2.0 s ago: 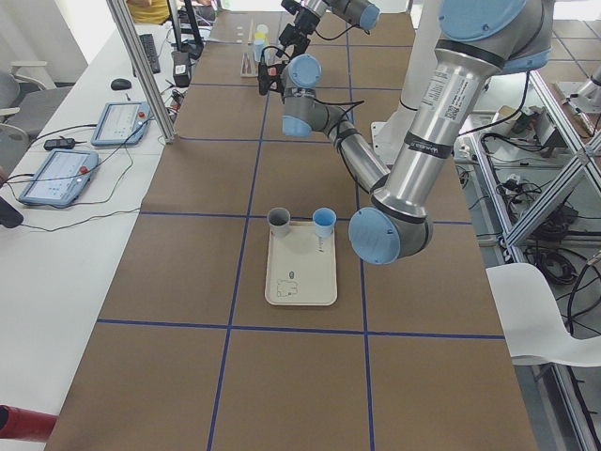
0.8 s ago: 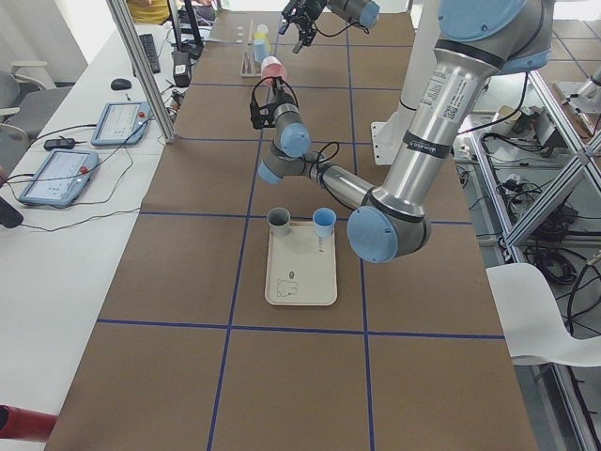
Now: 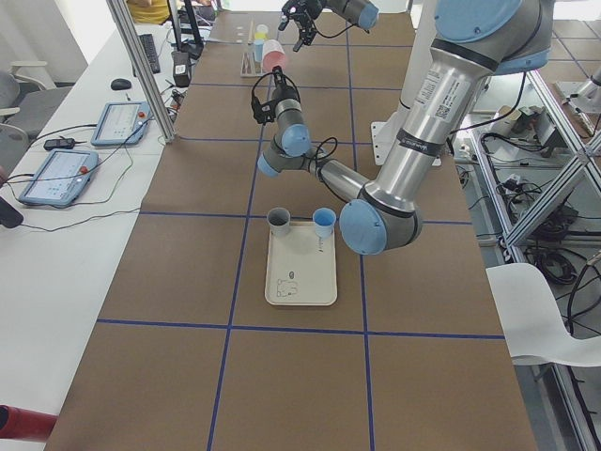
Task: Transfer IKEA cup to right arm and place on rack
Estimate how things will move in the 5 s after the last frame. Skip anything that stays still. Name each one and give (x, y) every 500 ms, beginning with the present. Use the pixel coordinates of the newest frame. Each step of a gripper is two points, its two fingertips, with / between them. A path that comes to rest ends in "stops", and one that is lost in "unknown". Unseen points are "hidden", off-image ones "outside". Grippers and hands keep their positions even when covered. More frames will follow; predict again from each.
pink cup: (273, 55) (277, 53) (280, 51) (284, 48) (287, 45) (290, 43) (290, 42) (289, 41) (288, 40) (277, 40) (263, 40)
robot's left gripper: (277, 68)/(277, 68) (281, 65)/(281, 65) (284, 63)/(284, 62) (289, 61)/(289, 60) (292, 56)/(292, 56) (293, 55)/(293, 54) (294, 54)/(294, 54) (294, 55)/(293, 53) (296, 64)/(291, 49) (294, 67)/(289, 52) (292, 70)/(287, 54)
robot's right gripper: (280, 31)/(293, 50) (280, 30)/(293, 50) (280, 30)/(293, 50) (279, 29)/(293, 49) (279, 29)/(293, 49) (279, 29)/(293, 49) (279, 31)/(292, 48) (280, 32)/(291, 47) (279, 31)/(290, 46) (271, 30)/(281, 44) (257, 33)/(264, 41)

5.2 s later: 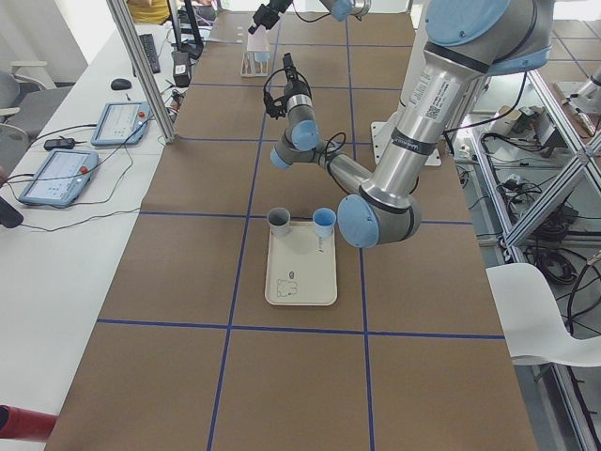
pink cup: (258, 40) (245, 31) (235, 25) (235, 23) (238, 26) (240, 28) (240, 30) (239, 32) (240, 33) stops
robot's right gripper: (251, 33)/(257, 37) (235, 28)/(241, 26) (227, 21)/(231, 16) (226, 21)/(228, 15) (229, 24)/(231, 18) (230, 28)/(233, 21) (228, 31)/(230, 24) (230, 32)/(232, 25) (231, 33)/(233, 26) stops

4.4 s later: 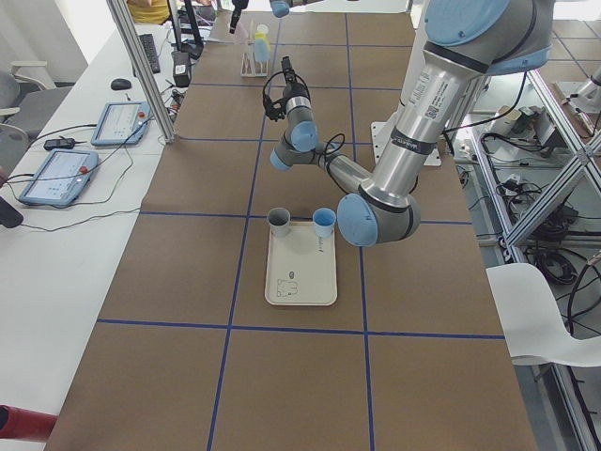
pink cup: (240, 34) (241, 36) (242, 38) (243, 41) (243, 44) (242, 47) stops
robot's left gripper: (291, 73)/(286, 58) (291, 73)/(286, 58) (291, 74)/(286, 58) (291, 73)/(286, 58) (291, 73)/(286, 58) (291, 73)/(286, 58) (290, 73)/(285, 57) (276, 84)/(274, 67) (246, 120)/(249, 100) (226, 175)/(233, 158) (210, 213)/(218, 197)
robot's right gripper: (232, 33)/(234, 27) (233, 36)/(235, 29) (234, 38)/(236, 31) (235, 40)/(237, 33) (236, 42)/(237, 34) (237, 42)/(239, 32) (235, 38)/(239, 30) (242, 46)/(250, 42) (250, 64)/(257, 60) (252, 68)/(259, 65) (254, 71)/(261, 67)

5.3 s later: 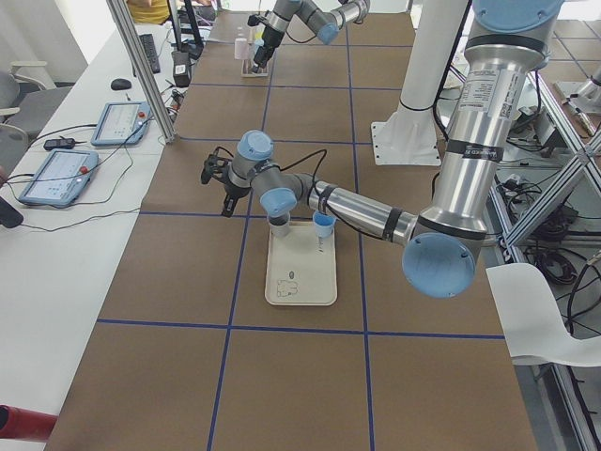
grey cup: (279, 222) (279, 222) (279, 222) (279, 222) (279, 222) (281, 222) (278, 196) (272, 156) (268, 119) (267, 101) (267, 83)
robot's left gripper: (226, 214)/(231, 199) (254, 220)/(258, 206) (265, 227)/(268, 212) (270, 232)/(273, 214) (276, 233)/(279, 215) (281, 233)/(282, 227) (278, 219)/(278, 218) (272, 175)/(272, 174) (270, 125)/(269, 124) (265, 99)/(265, 98) (270, 90)/(270, 89)
robot's right gripper: (254, 72)/(261, 68) (254, 73)/(261, 69) (254, 74)/(261, 69) (255, 74)/(262, 70) (255, 74)/(262, 70) (255, 74)/(262, 70) (255, 74)/(262, 70) (255, 73)/(262, 69) (255, 69)/(263, 66) (257, 61)/(267, 62) (260, 46)/(272, 54)

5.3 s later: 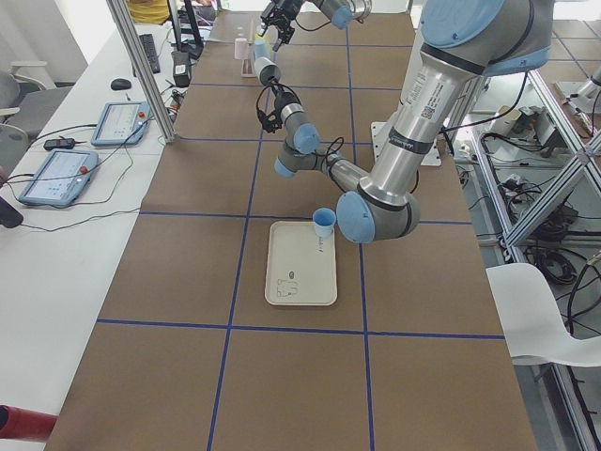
grey cup: (267, 70) (270, 63) (273, 56) (276, 53) (278, 51) (278, 50) (278, 49) (278, 48) (278, 48) (278, 47) (267, 42)
robot's left gripper: (272, 79)/(271, 79) (274, 63)/(274, 63) (277, 61)/(277, 60) (281, 59)/(281, 58) (282, 57)/(281, 56) (282, 55)/(281, 55) (282, 55)/(282, 54) (282, 55)/(281, 54) (281, 55)/(281, 54) (285, 61)/(279, 50) (286, 66)/(277, 50)

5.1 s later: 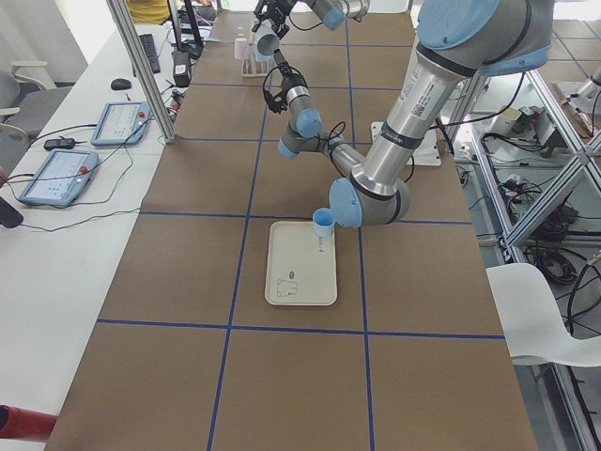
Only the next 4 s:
grey cup: (266, 41) (245, 35) (232, 29) (234, 26) (237, 22) (239, 25) (240, 28) stops
robot's right gripper: (253, 33)/(264, 45) (231, 31)/(240, 38) (216, 22)/(223, 20) (216, 15)/(220, 8) (226, 18)/(230, 10) (229, 23)/(232, 15) (229, 26)/(233, 18) stops

